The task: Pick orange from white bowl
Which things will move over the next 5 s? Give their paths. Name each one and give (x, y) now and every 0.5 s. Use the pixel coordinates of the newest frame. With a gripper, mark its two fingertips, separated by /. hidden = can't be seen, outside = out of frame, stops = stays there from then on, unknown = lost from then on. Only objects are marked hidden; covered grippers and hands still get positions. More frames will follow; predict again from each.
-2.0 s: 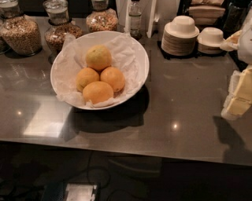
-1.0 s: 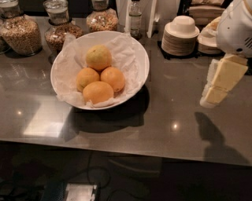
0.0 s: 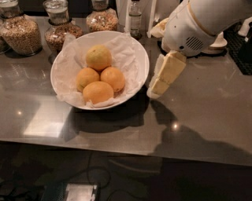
robot gripper: (151, 95)/(151, 33) (124, 93)/(125, 33) (106, 89)/(106, 28) (97, 84)/(99, 27) (100, 80)/(108, 31) (101, 76)/(114, 36) (100, 74)/(110, 42) (102, 63)/(104, 49) (101, 60)/(103, 50) (98, 62)/(102, 48) (94, 65)/(101, 46)

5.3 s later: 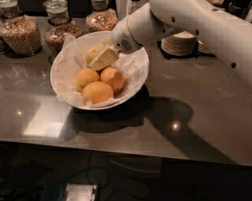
robot gripper: (92, 67)/(101, 44) (91, 67)/(100, 45) (89, 68)/(98, 46) (87, 68)/(97, 46) (85, 68)/(96, 46) (88, 66)/(98, 47) (97, 62)/(106, 47) (104, 62)/(107, 54) (106, 63)/(108, 57) (105, 61)/(107, 54) (105, 55)/(105, 49)

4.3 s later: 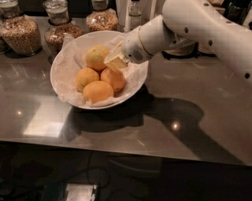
robot gripper: (105, 63)/(107, 56) (105, 57)/(105, 51) (103, 63)/(110, 40) (103, 72)/(116, 31) (101, 70)/(114, 35) (98, 65)/(110, 36) (96, 60)/(109, 26) (94, 55)/(106, 23) (96, 51)/(102, 35) (96, 60)/(106, 38) (96, 69)/(109, 41)

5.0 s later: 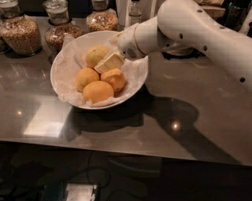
yellow-green orange: (98, 58) (98, 58) (98, 58) (98, 58) (100, 58) (101, 58) (104, 58) (109, 52) (119, 38) (113, 35) (109, 44)
robot gripper: (96, 69)/(109, 41) (94, 68)/(105, 43) (92, 68)/(101, 45) (92, 68)/(100, 45) (93, 68)/(101, 46) (94, 68)/(102, 46) (97, 67)/(105, 46) (102, 62)/(111, 40) (111, 50)/(120, 25) (109, 52)/(112, 15) (108, 62)/(105, 21)

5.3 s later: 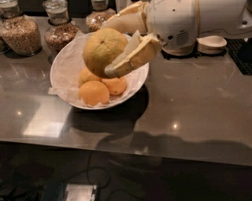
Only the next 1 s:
yellow-green orange: (107, 53) (105, 59) (97, 75)
robot gripper: (107, 72)/(100, 30) (104, 78)/(99, 33) (94, 97)/(94, 42)

